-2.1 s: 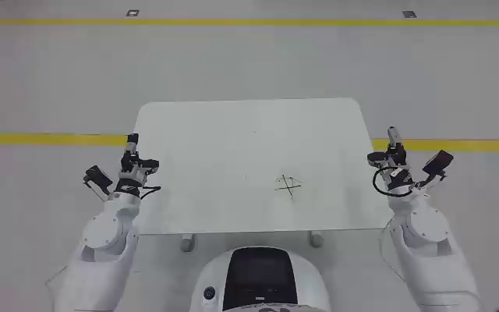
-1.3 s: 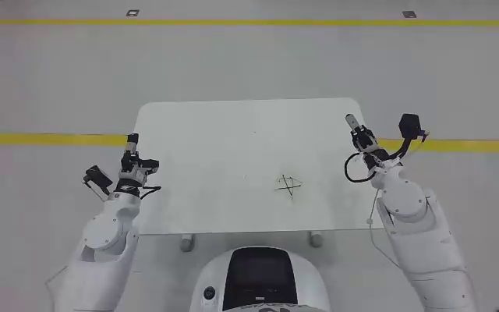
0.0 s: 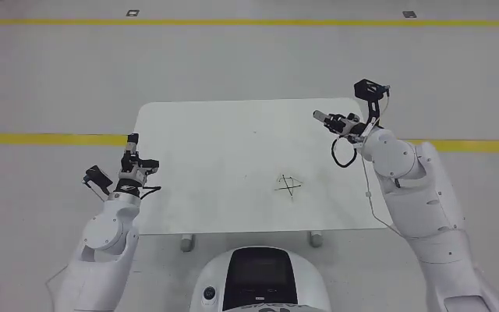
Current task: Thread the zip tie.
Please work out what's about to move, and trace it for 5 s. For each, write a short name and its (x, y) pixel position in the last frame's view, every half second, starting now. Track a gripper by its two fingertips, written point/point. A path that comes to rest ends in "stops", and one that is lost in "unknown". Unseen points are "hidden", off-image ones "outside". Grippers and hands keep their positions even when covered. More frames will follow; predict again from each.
robot's right gripper: (311, 114)/(346, 123) (303, 123)/(341, 125) (303, 123)/(341, 125) (303, 123)/(341, 125) (291, 145)/(329, 138) (285, 161)/(321, 149) (274, 180)/(308, 165) (269, 182)/(302, 166) (267, 182)/(300, 167) (268, 189)/(300, 174) (267, 187)/(299, 172)

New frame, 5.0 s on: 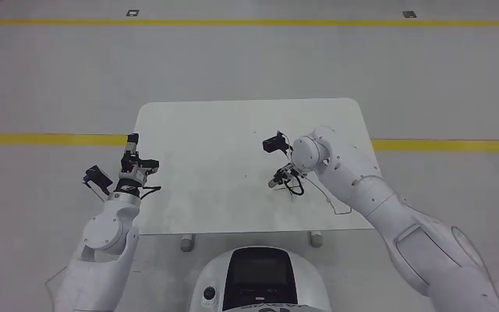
robot's right gripper: (267, 187)/(299, 172) (275, 186)/(292, 178) (279, 183)/(285, 181) (280, 186)/(286, 183) (282, 184)/(287, 183) (281, 186)/(288, 184) (283, 184)/(286, 183) (284, 181)/(284, 181) (283, 179)/(283, 178) (285, 184)/(286, 184) (279, 184)/(280, 184)

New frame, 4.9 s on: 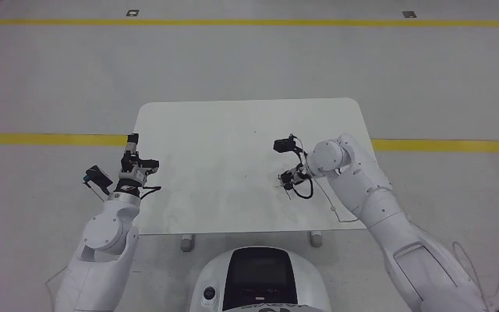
black zip tie: (285, 188) (281, 188) (280, 190) (281, 188) (278, 181) (273, 171) (268, 161) (269, 152) (265, 149) (253, 154) (247, 154)
robot's left gripper: (151, 162)/(133, 135) (151, 162)/(133, 135) (151, 162)/(133, 135) (151, 162)/(133, 135) (151, 162)/(133, 135) (151, 162)/(133, 135) (151, 162)/(133, 135) (151, 162)/(133, 135) (151, 162)/(132, 135) (176, 167)/(169, 141) (191, 171)/(191, 147)
robot's right gripper: (280, 185)/(281, 185) (278, 185)/(278, 185) (276, 188)/(277, 188) (278, 181)/(278, 181) (275, 181)/(276, 181) (274, 178)/(274, 178) (267, 157)/(267, 157) (268, 148)/(268, 148) (268, 142)/(268, 143) (252, 150)/(252, 150) (244, 152)/(244, 152)

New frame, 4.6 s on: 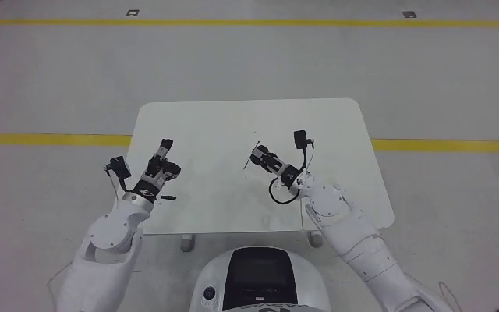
black zip tie: (251, 155) (247, 154) (242, 153) (236, 157) (237, 156) (235, 158) (234, 159) (233, 160) (231, 159) stops
robot's left gripper: (173, 166)/(167, 140) (191, 173)/(194, 149) (208, 178)/(207, 156) (214, 177)/(211, 157) (218, 174)/(216, 154) (220, 172)/(217, 154) (221, 172)/(220, 154) (220, 170)/(218, 152) (225, 164)/(225, 158) (224, 161)/(224, 158) (224, 160)/(224, 159)
robot's right gripper: (252, 150)/(252, 150) (241, 151)/(241, 151) (240, 149)/(240, 149) (238, 152)/(238, 152) (239, 151)/(239, 152) (237, 154)/(237, 154) (236, 156)/(236, 156) (236, 156)/(236, 157) (234, 154)/(234, 154) (234, 153)/(234, 153) (234, 149)/(236, 156)

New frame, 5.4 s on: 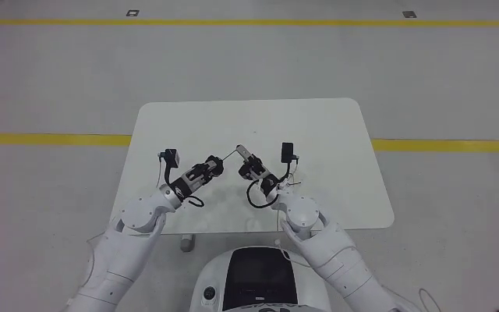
black zip tie: (224, 159) (221, 164) (218, 168) (215, 172) (211, 175) (216, 179) (218, 180) (219, 178) (220, 177) (217, 180) (213, 181)
robot's left gripper: (220, 160)/(220, 160) (218, 165)/(218, 165) (206, 162)/(206, 161) (200, 172)/(200, 172) (204, 177)/(204, 177) (209, 181)/(209, 181) (209, 181)/(209, 181) (209, 181)/(209, 181) (209, 182)/(209, 180) (207, 188)/(202, 175) (211, 188)/(204, 175)
robot's right gripper: (239, 146)/(244, 167) (244, 144)/(246, 167) (241, 151)/(241, 178) (241, 153)/(240, 187) (240, 153)/(237, 185) (239, 153)/(235, 180) (232, 165)/(231, 176) (231, 173)/(231, 173) (233, 169)/(233, 170) (232, 169)/(232, 170) (225, 172)/(225, 173)

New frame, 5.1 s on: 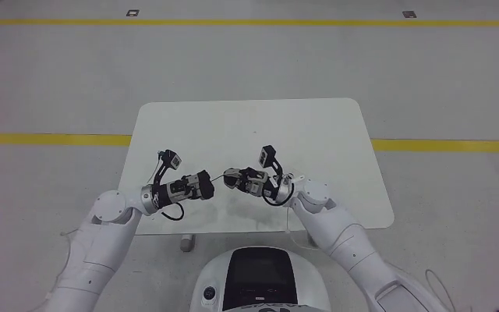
black zip tie: (212, 181) (208, 180) (206, 178) (207, 177) (206, 177) (204, 178) (202, 177) (193, 168) (179, 167) stops
robot's left gripper: (212, 188)/(206, 174) (213, 185)/(204, 170) (215, 179)/(212, 172) (216, 176)/(214, 173) (215, 175)/(214, 173) (214, 174)/(214, 174) (212, 174)/(212, 174) (202, 165)/(202, 165) (188, 164)/(187, 164) stops
robot's right gripper: (224, 172)/(224, 173) (218, 174)/(218, 174) (219, 172)/(219, 172) (221, 171)/(221, 172) (220, 172)/(219, 173) (218, 173)/(218, 174) (247, 152)/(237, 180) (253, 148)/(249, 174) (248, 162)/(263, 180) (251, 163)/(278, 177) (251, 164)/(282, 174)

